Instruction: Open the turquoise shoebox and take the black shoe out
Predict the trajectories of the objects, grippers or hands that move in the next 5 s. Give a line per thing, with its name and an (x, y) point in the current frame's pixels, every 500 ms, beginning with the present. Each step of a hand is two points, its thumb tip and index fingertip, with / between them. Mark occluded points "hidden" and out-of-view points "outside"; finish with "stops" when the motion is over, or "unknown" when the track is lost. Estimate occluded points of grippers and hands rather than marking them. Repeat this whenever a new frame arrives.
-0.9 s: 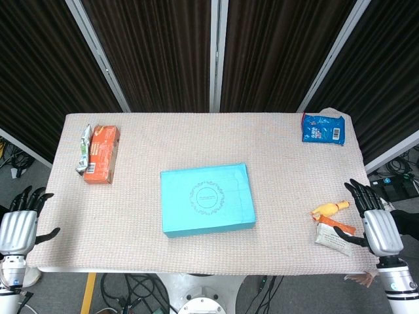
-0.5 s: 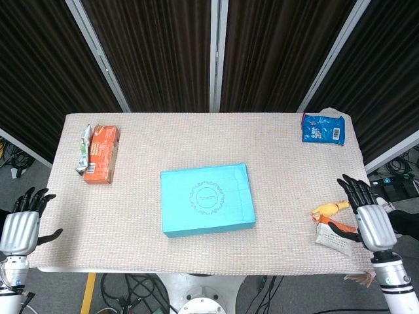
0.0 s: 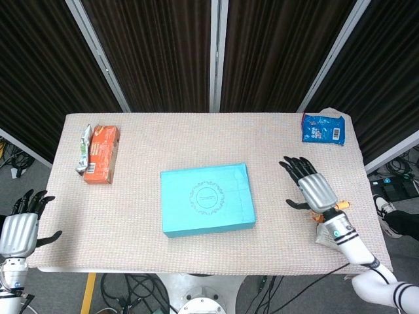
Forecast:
turquoise shoebox: (208, 200) (204, 201) (188, 204) (187, 203) (184, 202) (188, 191) (191, 173) (191, 174) stops
left robot hand: (62, 232)/(54, 198) (60, 233)/(52, 199) (60, 234)/(52, 200) (61, 235)/(53, 201) (62, 236)/(54, 202) (63, 237)/(56, 203) (63, 238)/(55, 204) (62, 237)/(54, 203) (62, 237)/(54, 203) (61, 239)/(52, 205) (60, 240)/(51, 206)
right robot hand: (286, 200)/(279, 162) (247, 197)/(230, 166) (236, 215)/(214, 188) (235, 208)/(213, 186) (237, 201)/(219, 180) (237, 181)/(235, 164) (231, 156)/(240, 147) (231, 162)/(241, 127) (214, 190)/(201, 155) (188, 207)/(167, 183) (179, 207)/(164, 193)

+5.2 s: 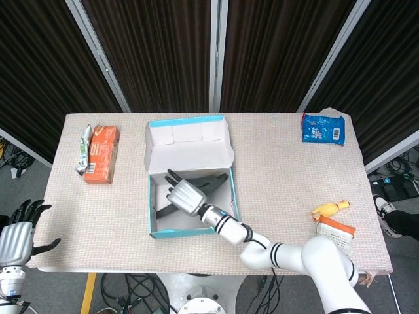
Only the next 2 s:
black shoe: (192, 194) (190, 187) (245, 158) (289, 166) (281, 148)
left robot hand: (61, 239)/(51, 206) (61, 238)/(52, 205) (62, 234)/(54, 200) (64, 234)/(55, 200) (64, 230)/(56, 196)
right robot hand: (180, 206)/(167, 196) (180, 198)/(166, 186) (238, 169)/(230, 147) (276, 173)/(271, 152) (272, 191)/(266, 155)

